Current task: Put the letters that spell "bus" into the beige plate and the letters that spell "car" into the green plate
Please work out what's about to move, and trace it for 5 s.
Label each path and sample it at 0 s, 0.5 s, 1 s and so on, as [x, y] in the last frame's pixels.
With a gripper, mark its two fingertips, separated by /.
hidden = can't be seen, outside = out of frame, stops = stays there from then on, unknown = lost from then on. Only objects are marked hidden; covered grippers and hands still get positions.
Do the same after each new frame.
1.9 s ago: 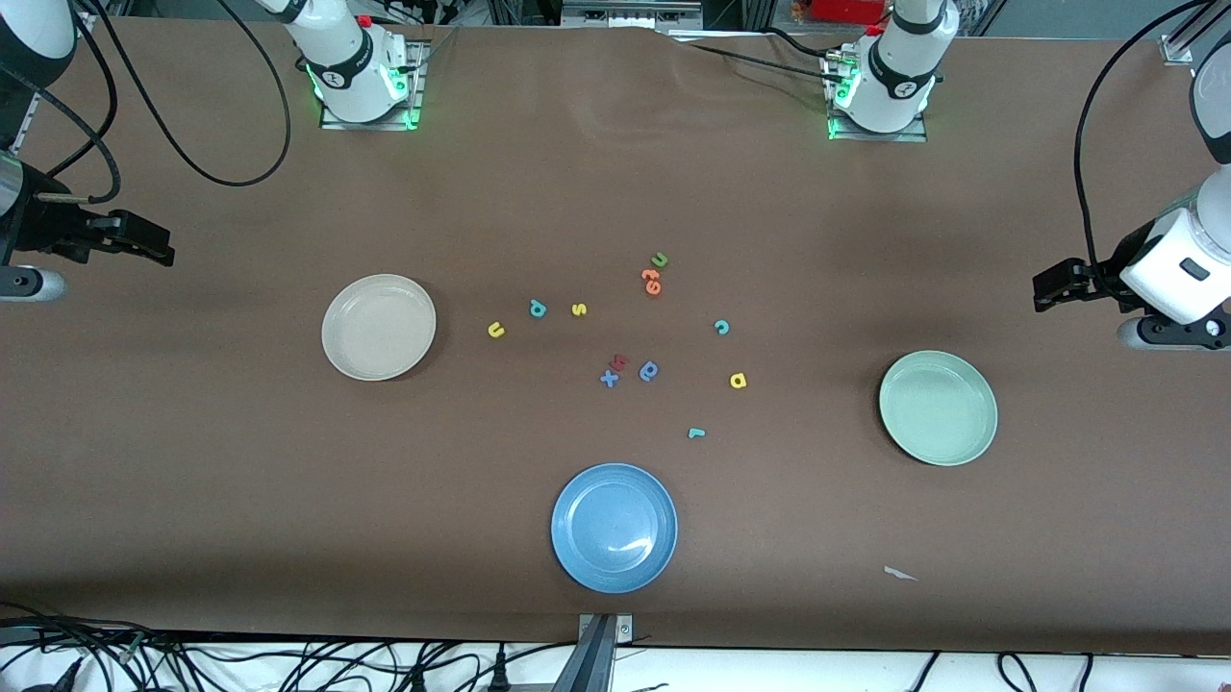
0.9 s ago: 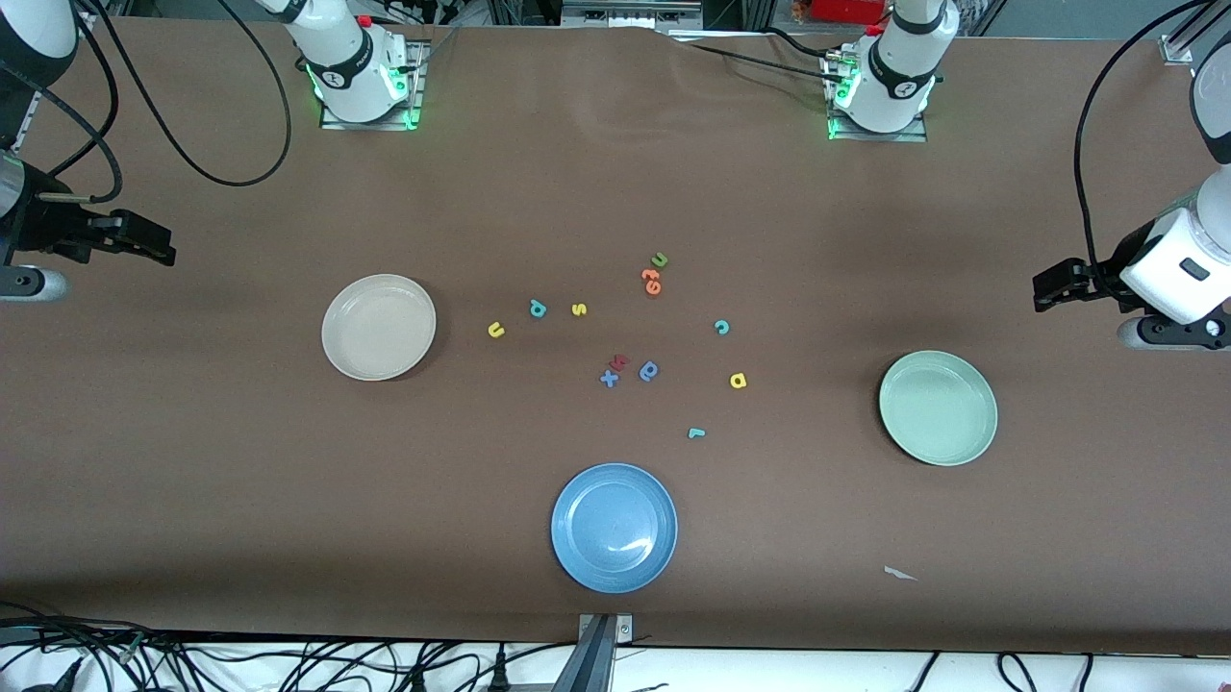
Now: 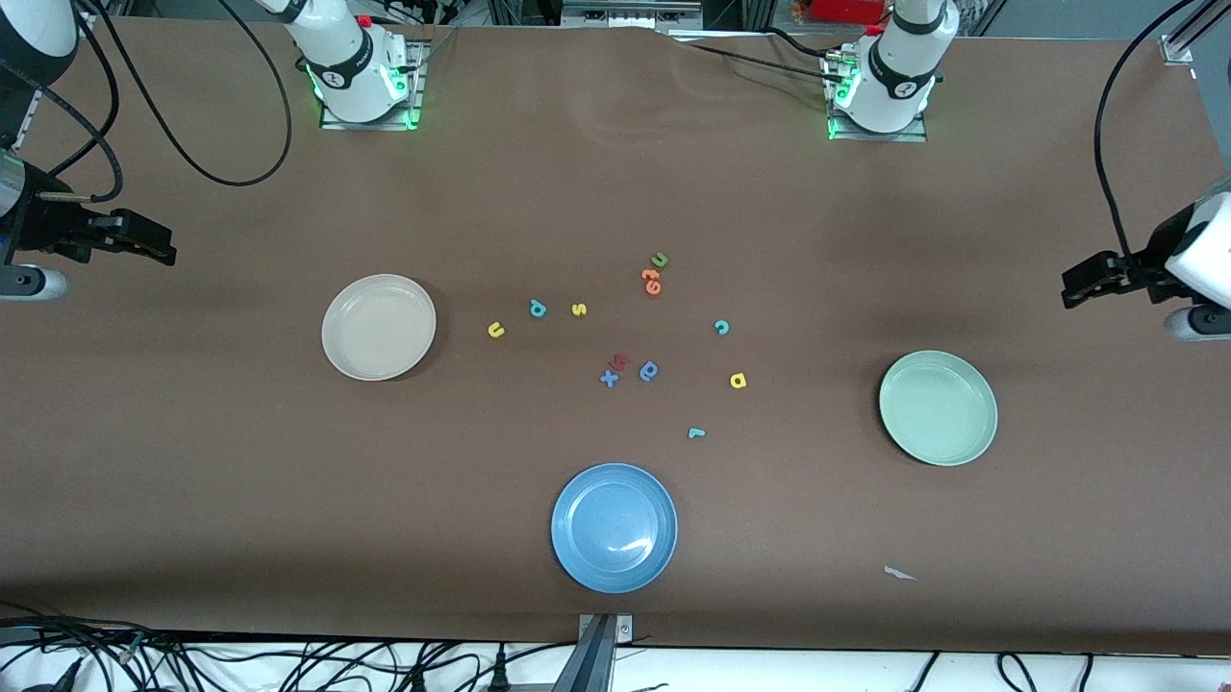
robot's left gripper: [1068, 299]/[1147, 294] [1116, 284]/[1196, 273] [1105, 284]/[1183, 275] [1081, 285]/[1160, 279] [1076, 284]/[1155, 278] [1070, 275]/[1148, 269] [1068, 274]/[1147, 269] [1065, 272]/[1143, 267] [1065, 271]/[1144, 266] [991, 312]/[1062, 311] [809, 387]/[867, 381]

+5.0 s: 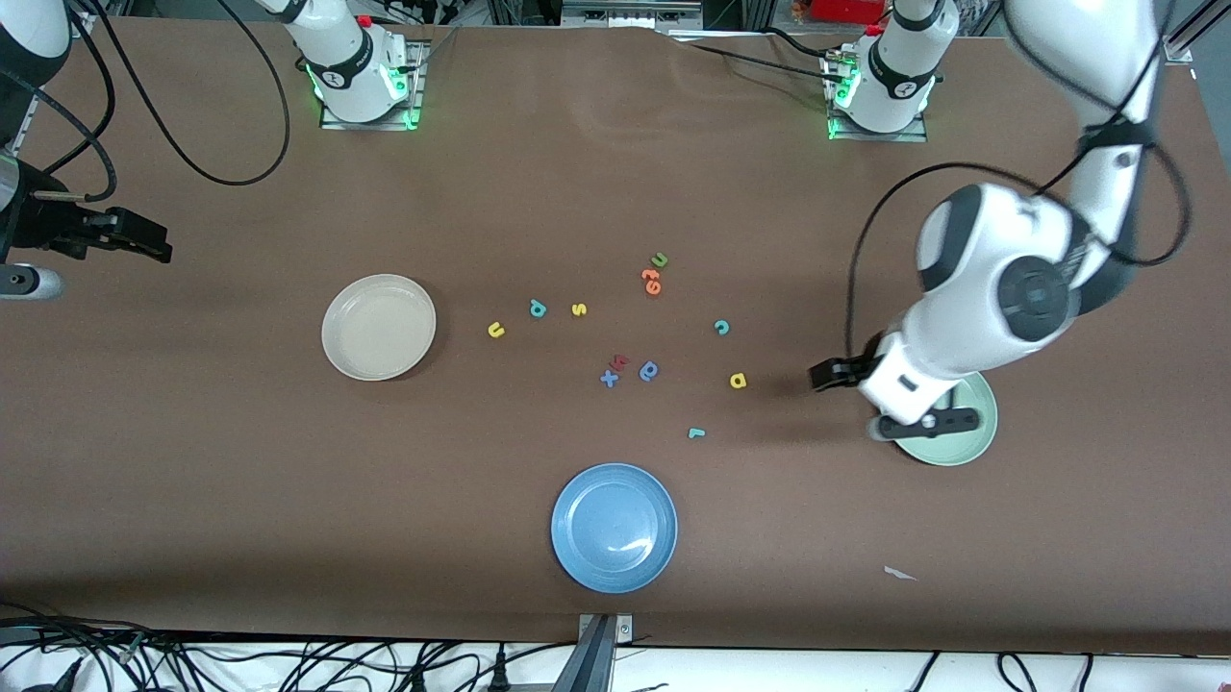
robot's left gripper: [822, 383]/[881, 378] [730, 382]/[781, 373] [722, 383]/[768, 374] [714, 382]/[752, 374] [721, 388]/[751, 382] [727, 389]/[747, 385] [728, 389]/[746, 385] [731, 389]/[744, 386] [739, 395]/[752, 392] [874, 415]/[890, 414] [937, 416]/[964, 419]
robot's right gripper: [89, 252]/[166, 255] [90, 251]/[166, 254] [91, 251]/[168, 254] [88, 250]/[164, 253] [79, 250]/[153, 255] [156, 283]/[222, 284] [277, 334]/[339, 334] [389, 363]/[444, 365] [446, 361]/[497, 360] [464, 347]/[512, 344] [467, 333]/[514, 330]

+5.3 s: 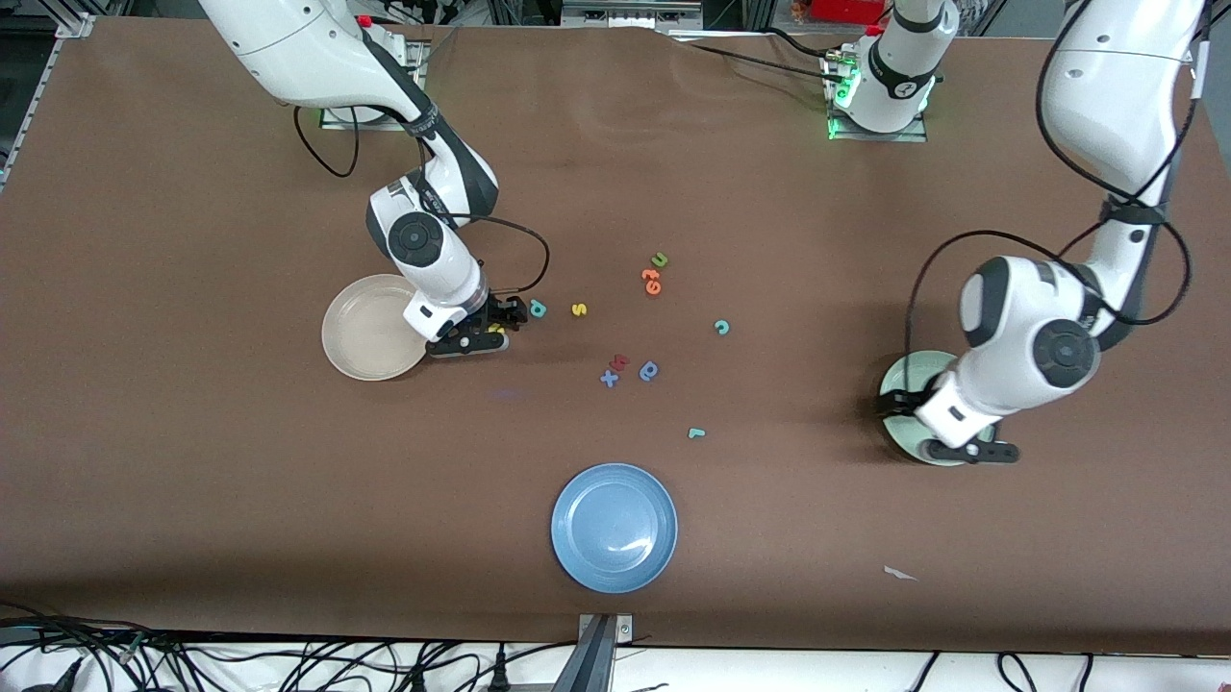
yellow letter u: [496, 329] [496, 329] hidden hidden hidden hidden hidden hidden [385, 327] stops
teal letter c: [721, 327] [721, 327] hidden hidden hidden hidden hidden hidden hidden hidden [927, 409]
robot's left gripper: [880, 412]/[931, 414] [752, 365]/[799, 361] [708, 336]/[754, 328] [704, 332]/[745, 325] [708, 330]/[735, 326] [712, 330]/[729, 327] [716, 330]/[728, 329] [738, 345]/[751, 342] [852, 387]/[866, 387] [926, 396]/[948, 404] [833, 411]/[882, 401]
robot's right gripper: [471, 331]/[514, 327] [475, 334]/[510, 329] [480, 334]/[504, 331] [483, 333]/[499, 331] [407, 328]/[424, 325] [353, 327]/[384, 319] [357, 324]/[403, 312] [426, 311]/[476, 301] [485, 303]/[534, 299] [505, 302]/[552, 300] [510, 304]/[552, 303]

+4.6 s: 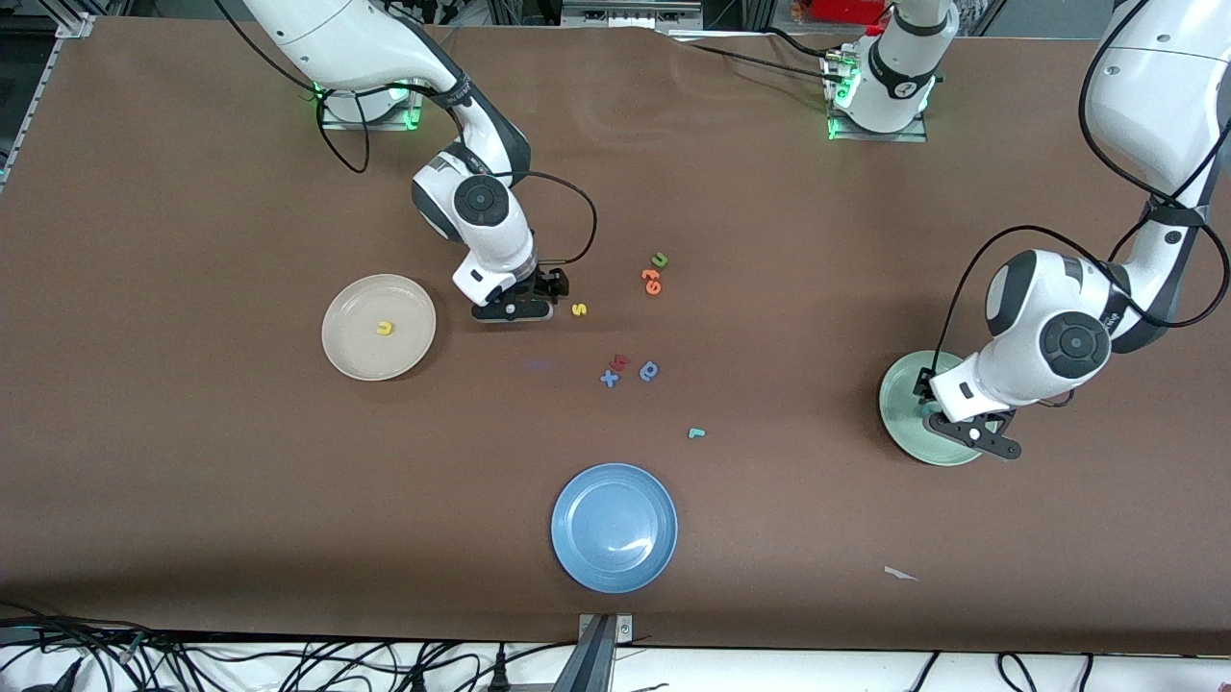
robot's left gripper: [921, 399]/[953, 409] [795, 413]/[839, 394] [748, 442]/[770, 397] [722, 457]/[726, 407] [705, 460]/[704, 410] [699, 456]/[697, 408] [696, 447]/[695, 420] [696, 439]/[695, 433] [714, 421]/[716, 416] [795, 401]/[800, 398] [905, 399]/[911, 400]
robot's right gripper: [506, 302]/[553, 300] [511, 305]/[552, 303] [515, 307]/[549, 306] [521, 308]/[547, 307] [525, 309]/[546, 308] [528, 309]/[543, 308] [463, 323]/[480, 321] [375, 320]/[394, 316] [376, 315]/[412, 309] [439, 306]/[480, 304] [516, 301]/[564, 302]

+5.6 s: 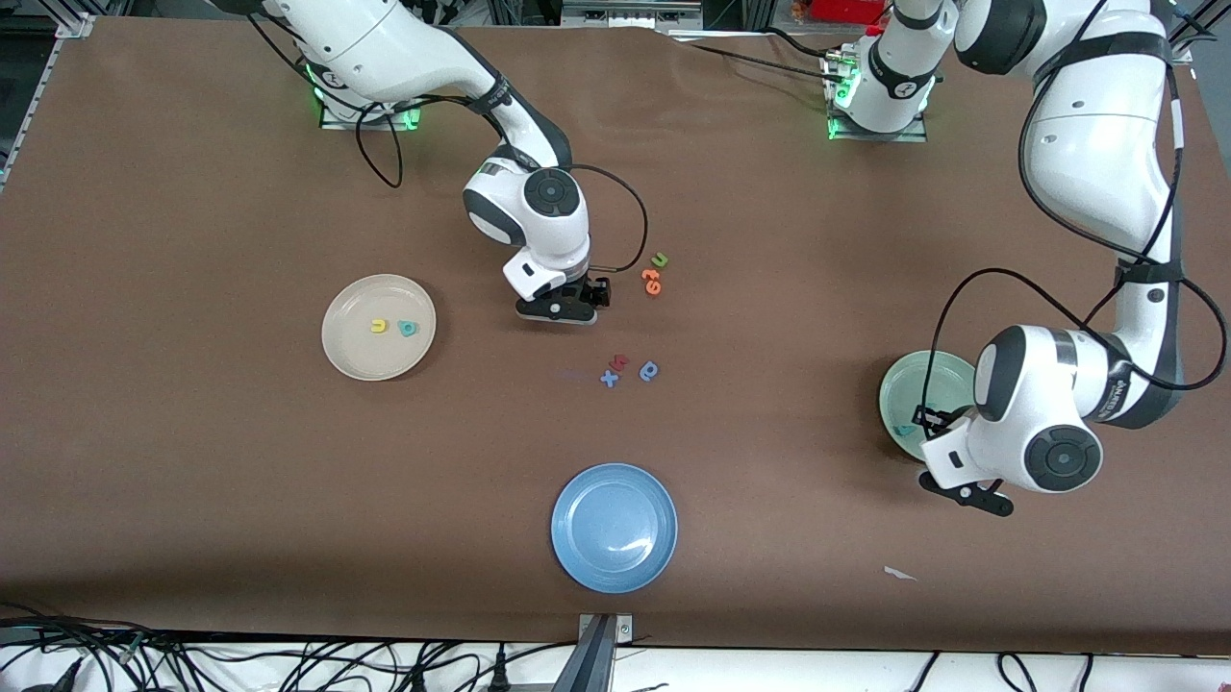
robot's left gripper: [925, 416]/[956, 427] [948, 422]/[1008, 431] [981, 393]/[1047, 397] [1020, 330]/[1096, 334] [1036, 292]/[1117, 296] [1039, 266]/[1121, 269] [1040, 249]/[1122, 253] stops
robot's right gripper: [547, 305]/[592, 310] [553, 310]/[588, 313] [561, 312]/[584, 315] [566, 314]/[580, 315] [489, 334]/[505, 335] [389, 321]/[405, 320] [367, 315]/[402, 312] [344, 308]/[400, 308] [272, 278]/[341, 273] [146, 260]/[219, 247] [130, 257]/[206, 244]

